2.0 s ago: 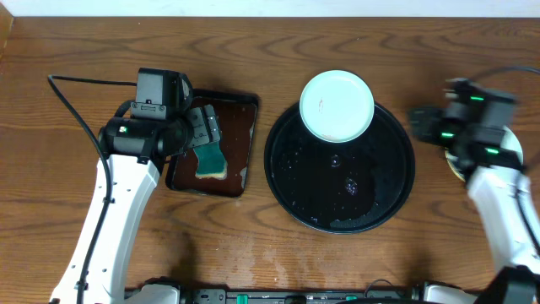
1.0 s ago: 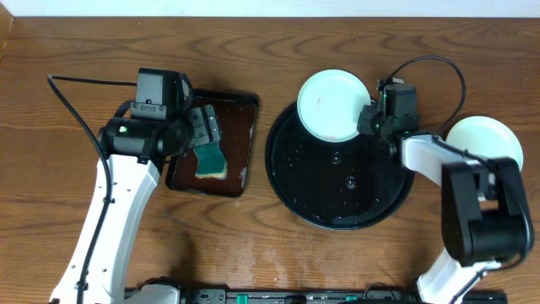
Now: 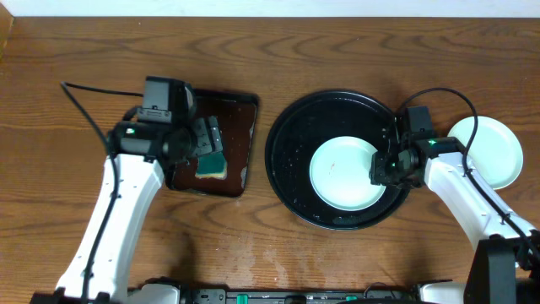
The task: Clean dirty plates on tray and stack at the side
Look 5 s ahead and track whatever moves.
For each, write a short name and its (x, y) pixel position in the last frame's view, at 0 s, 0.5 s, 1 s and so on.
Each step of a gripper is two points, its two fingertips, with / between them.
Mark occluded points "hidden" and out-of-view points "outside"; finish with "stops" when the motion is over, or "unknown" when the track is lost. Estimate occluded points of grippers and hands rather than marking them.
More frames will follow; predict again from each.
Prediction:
pale green plate: (348, 173) (348, 173) (348, 173) (348, 173) (348, 173) (344, 173) (340, 172) (335, 174) stops
green and yellow sponge: (210, 155) (211, 155) (211, 155) (212, 156) (213, 157) (264, 147) (316, 159) (319, 172) (324, 172) (331, 169) (339, 166)
robot's left gripper: (183, 146)/(218, 137) (211, 158)/(215, 157) (199, 158)/(223, 152) (207, 152)/(210, 151) (207, 153)/(209, 153) (261, 135)/(263, 135) (320, 150)/(323, 150) (318, 169)/(320, 170) (309, 156)/(313, 156) (340, 156)/(343, 156) (343, 166)/(345, 166)
robot's right gripper: (371, 174)/(389, 176) (371, 166)/(388, 167) (371, 168)/(388, 169) (371, 168)/(388, 169) (380, 162)/(396, 163) (376, 170)/(385, 170) (375, 171)/(375, 171) (370, 172)/(370, 172) stops

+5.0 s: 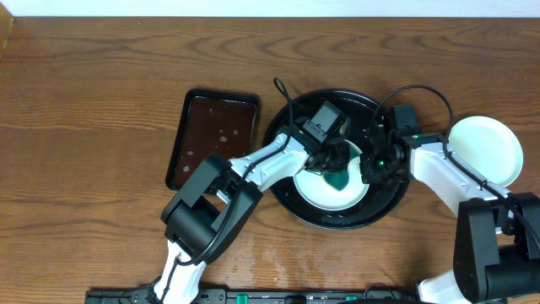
pale green plate: (332, 173) (331, 174) (330, 174) (329, 175) (327, 181) (327, 181) (327, 181) (333, 178) (342, 154) (342, 136) (341, 134)
green and yellow sponge: (339, 166) (334, 168) (310, 163) (326, 170) (313, 181) (284, 158) (225, 132) (215, 143) (211, 148) stops
robot's left gripper: (343, 166)/(345, 166) (328, 163)/(330, 163) (303, 156)/(305, 156) (334, 166)/(336, 166) (300, 175)/(303, 176) (280, 143)/(283, 143) (213, 125)/(219, 124) (197, 146)/(224, 140) (182, 133)/(218, 126) stops
robot's right gripper: (367, 172)/(367, 172) (367, 172)/(367, 172) (366, 171)/(366, 171) (366, 171)/(366, 171) (363, 173)/(363, 173) (363, 173)/(363, 173) (363, 173)/(363, 173) (364, 175)/(364, 175) (386, 138)/(386, 138) (377, 127)/(377, 127) (368, 134)/(368, 134)

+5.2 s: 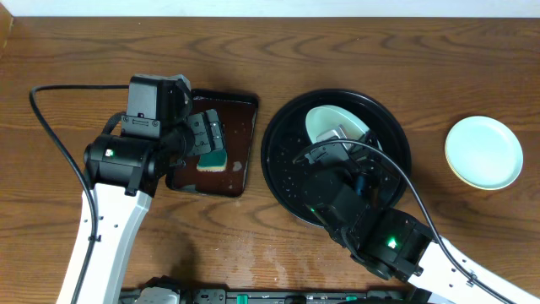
pale green plate: (341, 133) (351, 135) (394, 129) (436, 122) (468, 130) (481, 141) (484, 147) (486, 153) stops
robot's right gripper: (371, 134)/(371, 134) (375, 132)/(375, 132) (371, 131)/(371, 131) (438, 123)/(438, 123) (519, 156)/(521, 158) (460, 123)/(477, 133) (383, 175)/(424, 167) (403, 180)/(452, 178) (393, 175)/(438, 172) (392, 174)/(436, 171) (386, 176)/(429, 172)

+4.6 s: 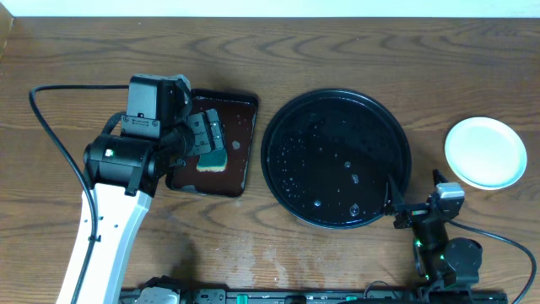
robot's left gripper: (180, 133)/(219, 125) (176, 136)/(216, 128) (151, 142)/(192, 139) (145, 164)/(186, 163) (157, 167)/(195, 166) (161, 174)/(197, 172) stops
robot's right gripper: (389, 175)/(433, 171) (386, 176)/(429, 172) (386, 176)/(429, 173) (386, 176)/(429, 173) (386, 176)/(429, 173) (386, 176)/(429, 173) (398, 172)/(444, 171) stops

